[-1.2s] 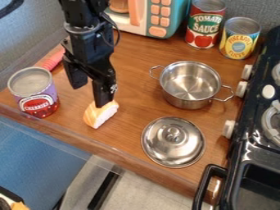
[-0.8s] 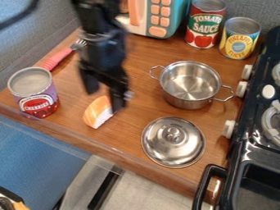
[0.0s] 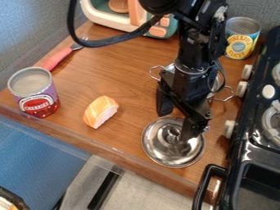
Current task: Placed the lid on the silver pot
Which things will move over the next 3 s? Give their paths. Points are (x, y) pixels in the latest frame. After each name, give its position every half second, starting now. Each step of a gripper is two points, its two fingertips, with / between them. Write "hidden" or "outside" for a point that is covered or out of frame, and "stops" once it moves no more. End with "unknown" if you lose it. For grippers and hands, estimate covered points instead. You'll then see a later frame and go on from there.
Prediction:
round silver lid: (173, 142) (172, 141) (181, 131) (189, 102) (191, 88) (191, 81) (189, 77)
black robot gripper: (164, 114)/(185, 139) (167, 131)/(178, 143) (175, 125)/(185, 137) (183, 95)/(193, 106) (185, 82)/(195, 91) (185, 77)/(194, 85) (180, 69)/(193, 80)

